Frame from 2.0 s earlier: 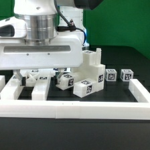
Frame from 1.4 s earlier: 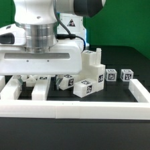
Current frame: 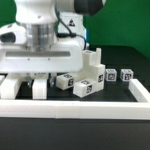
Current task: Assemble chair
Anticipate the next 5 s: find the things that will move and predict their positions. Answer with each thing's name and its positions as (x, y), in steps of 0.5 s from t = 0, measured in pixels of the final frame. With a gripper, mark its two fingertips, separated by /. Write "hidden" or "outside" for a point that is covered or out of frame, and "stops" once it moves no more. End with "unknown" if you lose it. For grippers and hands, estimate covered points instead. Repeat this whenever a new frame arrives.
white chair backrest: (29, 77) (29, 53) (30, 53) (41, 46) (51, 39) (58, 34) (72, 35) (84, 35) (93, 36) (98, 39) (99, 40)
gripper: (35, 85)/(46, 85) (36, 61)/(48, 61) (36, 62)/(48, 62) (41, 53)/(51, 54) (46, 45)/(56, 46) (55, 39)/(65, 39) (70, 41)/(79, 43) (78, 40)/(86, 42) (85, 41)/(93, 43) (91, 44)/(100, 46) (91, 45)/(99, 47)

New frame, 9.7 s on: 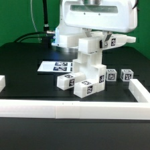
white chair backrest: (99, 41) (96, 42) (94, 45) (91, 49) (91, 51) (89, 57) stops
white chair seat with legs: (85, 75) (83, 74) (82, 74) (80, 74) (80, 74) (78, 74) stops
gripper: (93, 45)/(102, 47) (90, 47)/(99, 49) (89, 49)/(97, 51) (86, 54)/(95, 56) (86, 54)/(95, 56) (80, 54)/(100, 57) (74, 55)/(95, 58) (75, 50)/(97, 53) (74, 47)/(98, 48) (72, 45)/(98, 44) (64, 46)/(86, 42)

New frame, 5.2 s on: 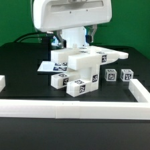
white chair backrest: (89, 57) (89, 57) (89, 57) (89, 57) (90, 58) (90, 59) (90, 59) (90, 59) (95, 60) (101, 63) (106, 64)
white chair seat with legs: (78, 74) (78, 74) (78, 74) (78, 74) (81, 76) (81, 77) (81, 77) (81, 77) (84, 78) (88, 82) (92, 83)
gripper: (65, 47)/(86, 43) (59, 41)/(79, 37) (57, 40)/(76, 36) (56, 41)/(75, 37) (52, 52)/(71, 48) (52, 52)/(71, 48) (52, 53)/(70, 49) (56, 57)/(74, 53) (68, 61)/(86, 56) (71, 64)/(90, 59) (71, 65)/(91, 60)

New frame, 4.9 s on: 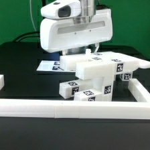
white chair backrest: (104, 64) (113, 66) (118, 67) (116, 67) stops
white chair seat with legs: (90, 83) (99, 85) (103, 86) (101, 87) stops
gripper: (70, 65)/(90, 60) (82, 66)/(105, 61) (85, 69)/(108, 64) (82, 66)/(105, 63) (90, 64)/(113, 61) (112, 59)/(135, 59) (112, 61)/(134, 60) (118, 63)/(139, 63) (124, 66)/(145, 66) (120, 69)/(141, 69) (120, 70)/(141, 70)

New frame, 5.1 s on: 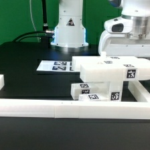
white tagged cube nut: hidden hidden hidden hidden hidden hidden (120, 45) (119, 40) (116, 37) (114, 37) (113, 37)
gripper: (121, 70)/(141, 70) (124, 70)/(145, 70) (120, 75)/(140, 75) (119, 75)/(140, 75) (124, 76)/(133, 76) (123, 73)/(132, 73) (117, 48)/(127, 47) (115, 45)/(125, 44) (110, 39)/(121, 38) (107, 37)/(119, 36) (107, 39)/(118, 38)

